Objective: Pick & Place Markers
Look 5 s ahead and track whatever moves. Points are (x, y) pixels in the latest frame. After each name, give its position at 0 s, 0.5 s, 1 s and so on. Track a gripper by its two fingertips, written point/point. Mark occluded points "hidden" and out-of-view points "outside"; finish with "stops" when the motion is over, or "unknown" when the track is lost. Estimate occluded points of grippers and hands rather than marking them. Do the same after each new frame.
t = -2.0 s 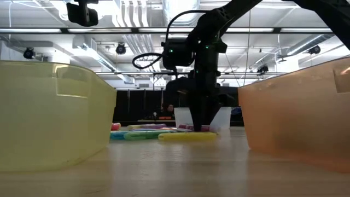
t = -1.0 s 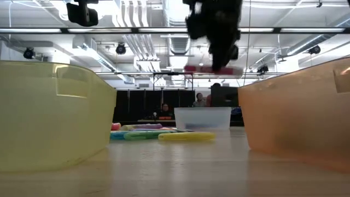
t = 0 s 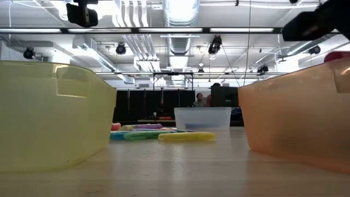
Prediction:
pale yellow marker: (135, 128) (135, 128) (135, 128) (135, 128) (135, 128) (135, 128) (135, 128) (135, 128) (126, 128) (148, 104) (174, 83)
robot's left gripper: outside outside outside (99, 45)/(104, 36) (118, 70)/(124, 63) (137, 96)/(144, 93) (134, 119)/(141, 117) (134, 126)/(141, 125) (135, 127)/(138, 127) (151, 110)/(153, 109) (178, 70)/(179, 69)
robot's right gripper: outside outside outside/(335, 66) (230, 23)/(235, 31) (200, 0)/(207, 10) outside outside outside outside outside outside

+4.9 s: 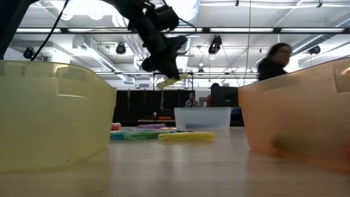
pale yellow marker: (172, 81) (183, 89) (193, 97) hidden hidden hidden hidden hidden hidden hidden hidden
purple marker: (151, 126) (151, 126) (151, 126) (150, 127) (148, 127) (147, 127) (151, 126) (147, 127) (142, 127) (149, 120) (159, 109)
robot's left gripper: (175, 75)/(177, 74) (188, 70)/(189, 69) (199, 87)/(202, 86) (199, 93)/(201, 91) (190, 89)/(195, 86) (155, 85)/(161, 82) (149, 100)/(157, 98) (142, 117)/(149, 116) (137, 126)/(144, 126) (142, 126)/(144, 126) (162, 103)/(164, 102)

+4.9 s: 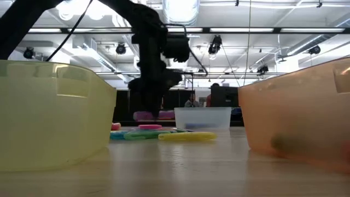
purple marker: (154, 115) (178, 88) hidden hidden hidden hidden hidden hidden hidden hidden hidden
robot's left gripper: (153, 111)/(155, 111) (182, 77)/(184, 76) (193, 81)/(195, 80) (193, 88)/(196, 86) (184, 89)/(190, 86) (147, 92)/(154, 91) (126, 92)/(134, 91) (105, 95)/(114, 92) (111, 93)/(120, 89) (109, 102)/(117, 99) (94, 117)/(103, 117)

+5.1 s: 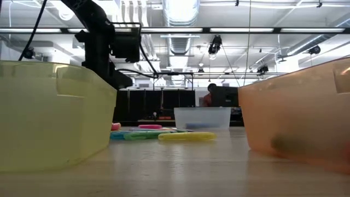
coral red marker: (106, 127) (106, 127) (106, 127) (111, 125) (138, 96) (171, 79) (189, 79) (194, 92) hidden hidden hidden
robot's left gripper: (96, 118)/(104, 117) (94, 124)/(103, 123) (93, 128)/(100, 128) (100, 126)/(102, 126) (132, 95)/(135, 94) (167, 70)/(169, 68) (189, 77)/(191, 76) (190, 90)/(192, 89) (192, 91)/(196, 90) (176, 93)/(182, 91) (148, 95)/(154, 94)

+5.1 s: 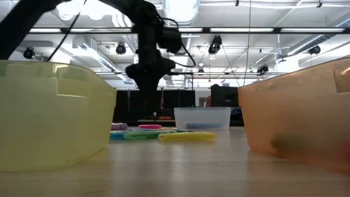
lavender marker: (113, 127) (111, 127) (111, 127) (112, 127) (112, 127) (112, 127) (126, 117) (162, 87) (192, 82) hidden hidden
robot's left gripper: (144, 94)/(150, 93) (119, 96)/(127, 93) (105, 111)/(112, 110) (111, 119)/(119, 118) (102, 126)/(110, 125) (106, 126)/(110, 126) (123, 114)/(125, 113) (162, 79)/(164, 78) (195, 76)/(197, 75) (196, 89)/(198, 88) (191, 91)/(197, 90)

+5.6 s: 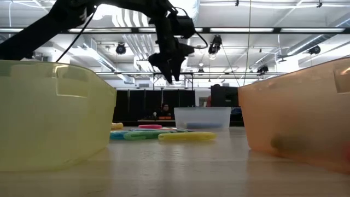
light orange marker: (109, 126) (109, 126) (109, 126) (109, 126) (109, 126) (109, 126) (110, 126) (115, 127) (137, 127) (159, 128) (177, 128)
robot's left gripper: (168, 78)/(174, 76) (150, 73)/(157, 71) (122, 72)/(130, 69) (102, 93)/(111, 90) (103, 107)/(111, 104) (102, 113)/(111, 111) (98, 126)/(106, 125) (106, 123)/(110, 122) (123, 110)/(123, 110) (131, 105)/(131, 105) (127, 107)/(134, 103)

